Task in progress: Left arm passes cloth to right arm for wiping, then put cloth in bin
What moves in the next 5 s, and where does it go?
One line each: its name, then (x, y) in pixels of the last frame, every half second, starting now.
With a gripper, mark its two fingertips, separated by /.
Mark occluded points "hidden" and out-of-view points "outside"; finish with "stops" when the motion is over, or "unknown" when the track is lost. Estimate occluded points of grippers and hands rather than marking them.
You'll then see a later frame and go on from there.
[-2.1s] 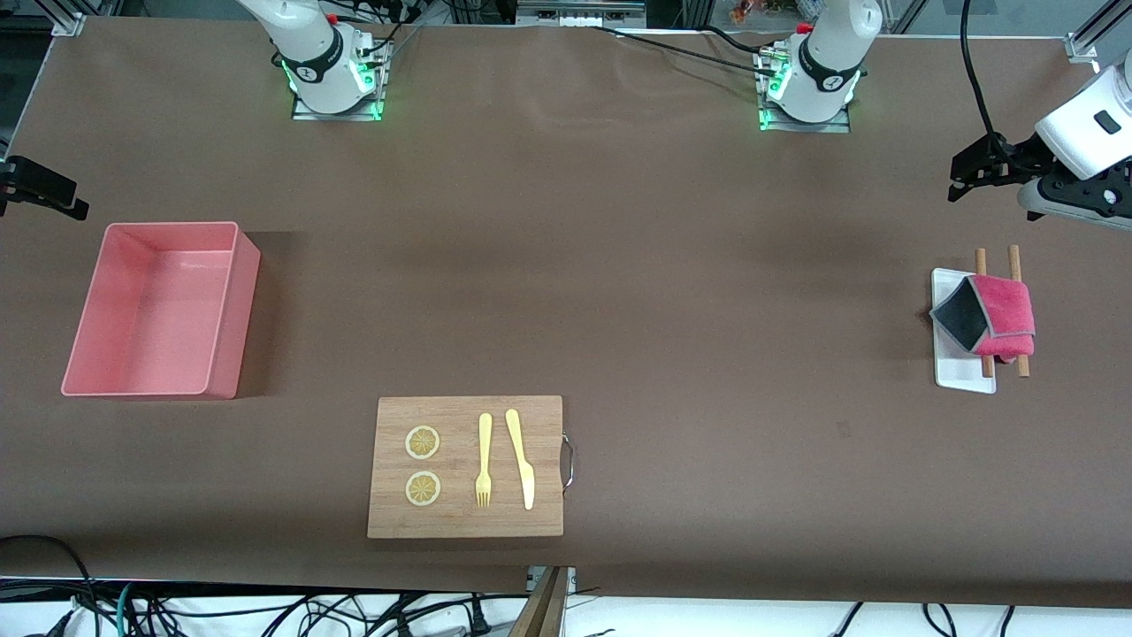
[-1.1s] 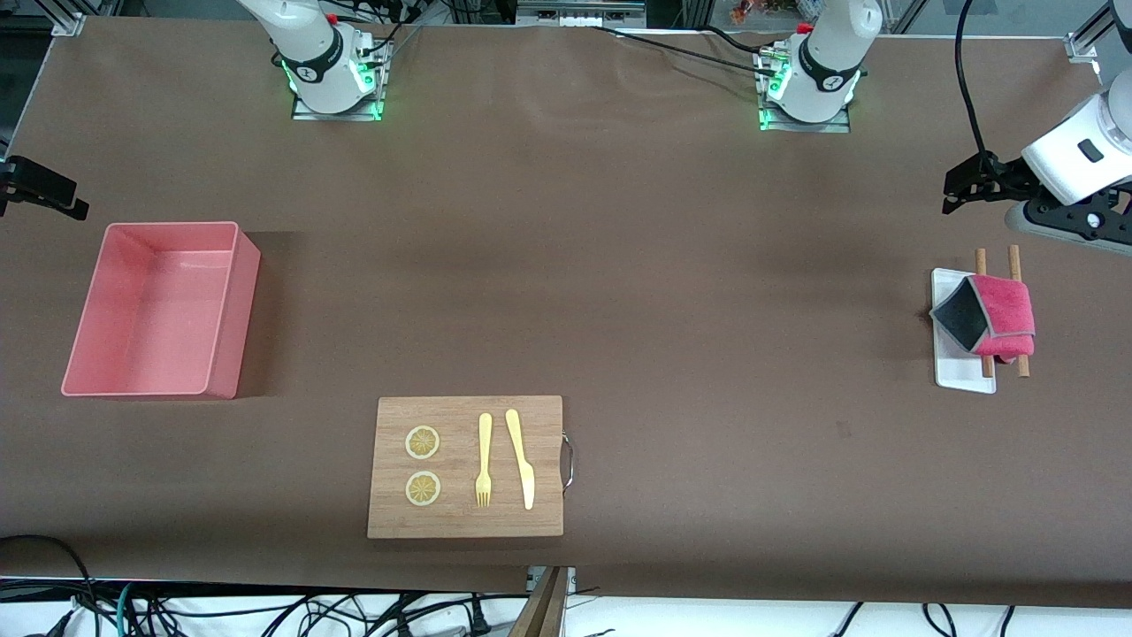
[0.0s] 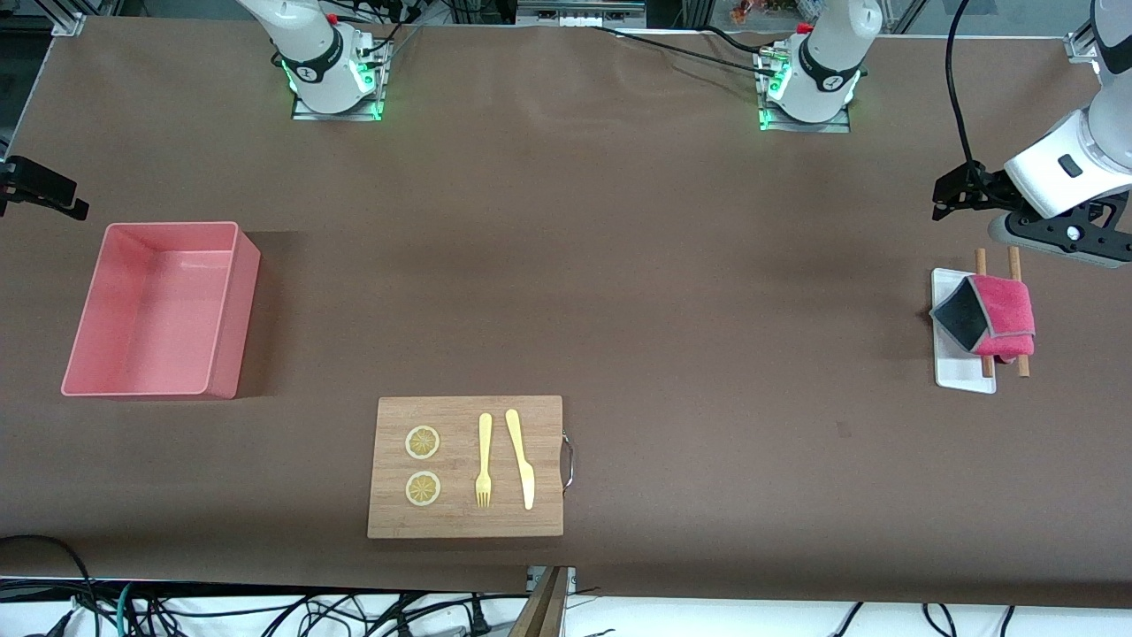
robot's left gripper: (939, 214)/(1010, 231) (937, 213)/(1009, 230) (944, 240)/(1017, 255) (921, 248)/(995, 240) (885, 271)/(946, 263) (886, 273)/(937, 275) (906, 292)/(950, 295) (905, 304)/(937, 305) (922, 309)/(951, 309) (930, 312)/(945, 312) (936, 313)/(940, 312)

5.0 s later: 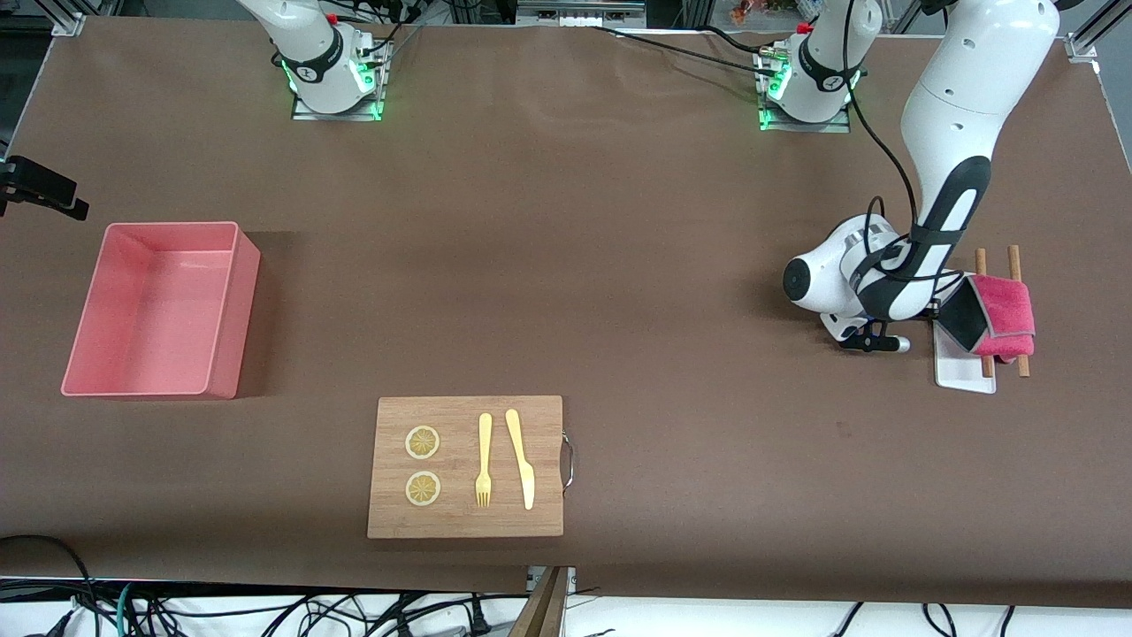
pink and grey cloth: (987, 317) (987, 317) (988, 318) (988, 319) (964, 317) (847, 298) (816, 268) (684, 263) (610, 226) (573, 205) (558, 190)
robot's left gripper: (936, 313)/(940, 312) (938, 313)/(939, 313) (946, 326)/(947, 326) (927, 321)/(928, 321) (912, 302)/(913, 302) (920, 255)/(921, 255) (855, 211)/(856, 211) (722, 205)/(723, 205) (603, 164)/(604, 164) (573, 120)/(574, 120) (552, 102)/(553, 103)
robot's right gripper: (5, 209)/(81, 213) (5, 209)/(81, 213) (9, 212)/(85, 216) (22, 222)/(96, 226) (45, 237)/(116, 239) (77, 269)/(143, 270) (144, 304)/(206, 301) (220, 306)/(274, 314) (335, 313)/(384, 332) (403, 308)/(451, 330) (429, 307)/(475, 329)

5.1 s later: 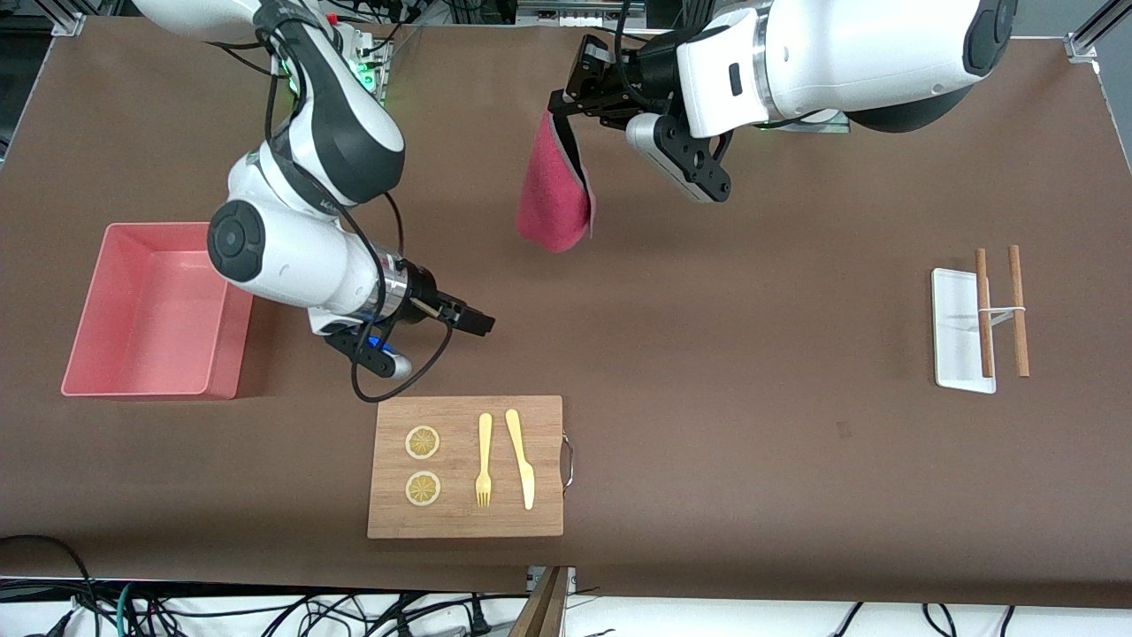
pink and grey cloth: (555, 188) (557, 192) (564, 195) (550, 195) (550, 195) (557, 194) (561, 191) (539, 204) (499, 235) (458, 265) (399, 275)
robot's left gripper: (552, 104)/(553, 104) (552, 105)/(553, 105) (552, 106)/(553, 107) (552, 109)/(553, 110) (552, 109)/(553, 110) (552, 109)/(553, 110) (553, 110)/(553, 111) (553, 110)/(554, 111) (548, 107)/(557, 114) (537, 89)/(584, 127) (610, 149)/(668, 182)
robot's right gripper: (443, 303)/(487, 325) (474, 284)/(515, 312) (499, 265)/(537, 297) (499, 225)/(541, 257) (490, 219)/(532, 251) (500, 206)/(544, 236) (512, 197)/(551, 223) (535, 199)/(539, 201) (518, 210)/(519, 210) (457, 232)/(458, 233) (349, 246)/(350, 246)

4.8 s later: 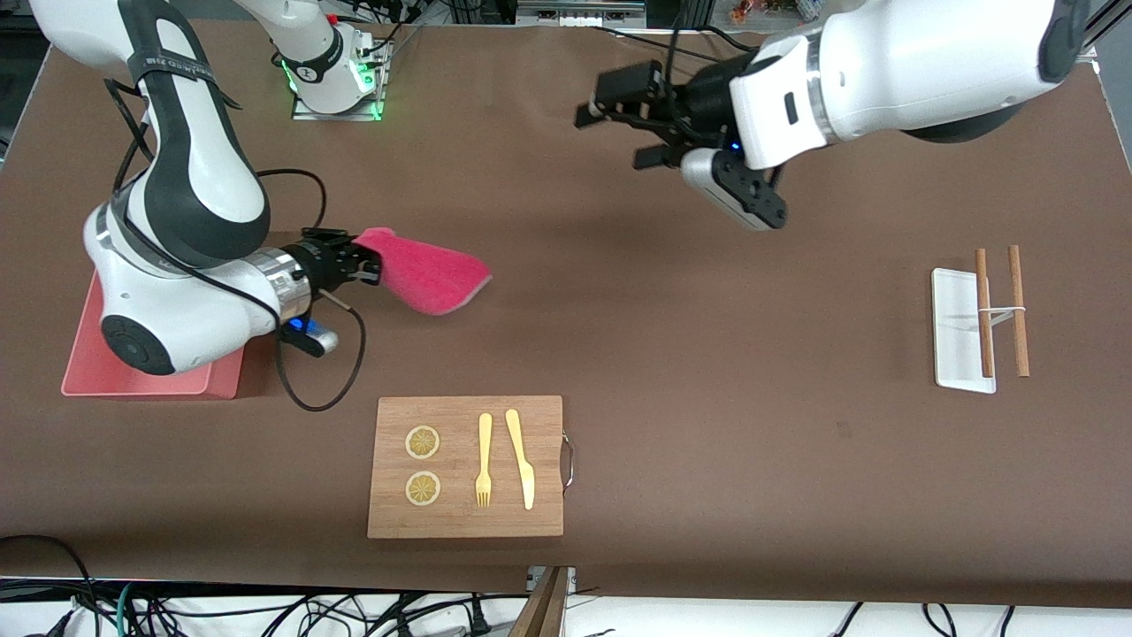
pink and grey cloth: (426, 273) (352, 280) (344, 285) (383, 288) (422, 292) (460, 296) (472, 301) (484, 306) (437, 306) (377, 304) (300, 308)
robot's left gripper: (575, 117)/(628, 155) (699, 201)/(762, 221) (814, 250)/(883, 251) (911, 253)/(980, 253) (969, 227)/(1047, 231) (995, 225)/(1069, 222) (962, 213)/(1040, 211) (936, 210)/(1013, 211) stops
robot's right gripper: (381, 238)/(382, 238) (323, 251)/(324, 251) (292, 270)/(293, 270) (319, 295)/(320, 295) (399, 301)/(400, 302) (472, 309)/(472, 309) (496, 311)/(496, 311) (438, 307)/(439, 308) (374, 310)/(375, 310) (305, 311)/(306, 311) (248, 304)/(249, 304)

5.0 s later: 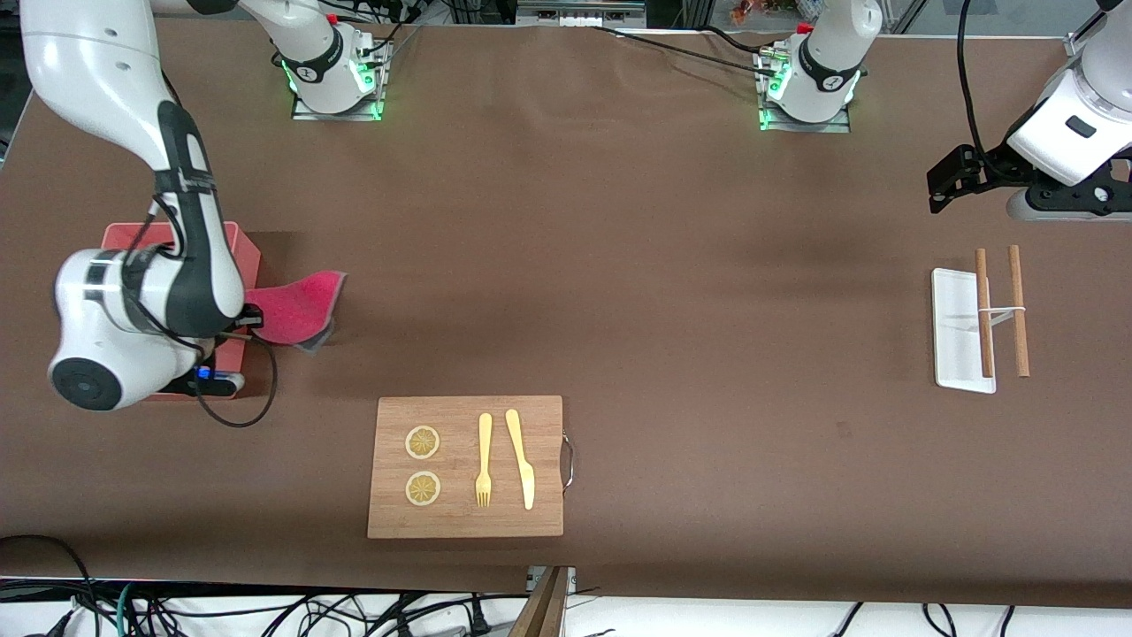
pink and grey cloth: (295, 308) (240, 293) (199, 284) (168, 280) (146, 280) (177, 286) (186, 284) stops
robot's right gripper: (245, 302)/(246, 302) (202, 276)/(203, 276) (100, 253)/(101, 253) (80, 248)/(81, 248) (107, 261)/(108, 261) (146, 275)/(147, 275) (164, 281)/(177, 281) (112, 294)/(159, 293) (100, 304)/(155, 292) (41, 286)/(112, 267) (15, 239)/(92, 226)

